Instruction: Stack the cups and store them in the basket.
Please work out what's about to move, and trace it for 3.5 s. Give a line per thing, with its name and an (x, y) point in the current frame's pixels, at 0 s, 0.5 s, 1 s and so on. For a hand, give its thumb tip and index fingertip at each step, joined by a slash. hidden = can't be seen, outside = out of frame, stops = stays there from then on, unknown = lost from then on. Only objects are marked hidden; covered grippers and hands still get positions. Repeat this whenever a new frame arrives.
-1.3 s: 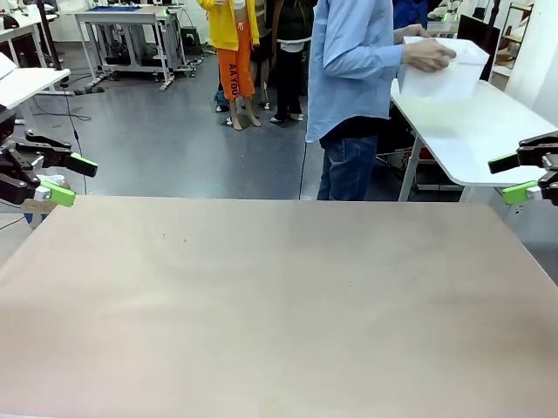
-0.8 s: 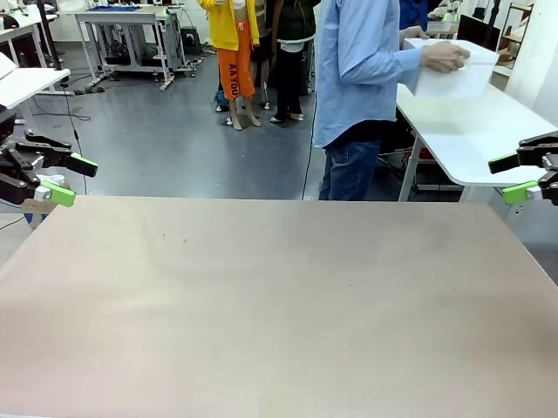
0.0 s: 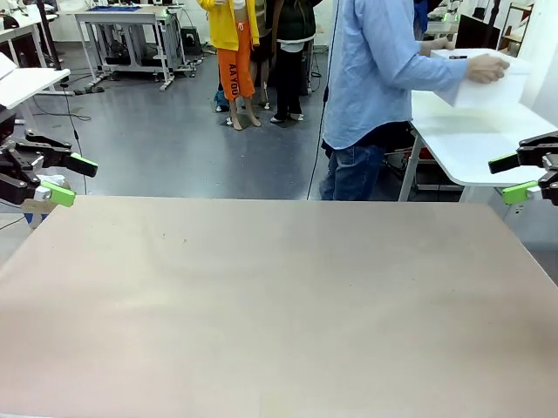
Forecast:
white plastic basket: (480, 78) (489, 98) (489, 107) stops
hand on the left: (452, 47)/(454, 48) (458, 64)/(461, 68) (462, 77)/(466, 82) outside outside outside outside outside
hand on the right: (508, 64)/(502, 77) (522, 86)/(515, 98) (522, 99)/(514, 111) (464, 121)/(458, 131) (405, 143)/(401, 151) (369, 157)/(367, 164) stops

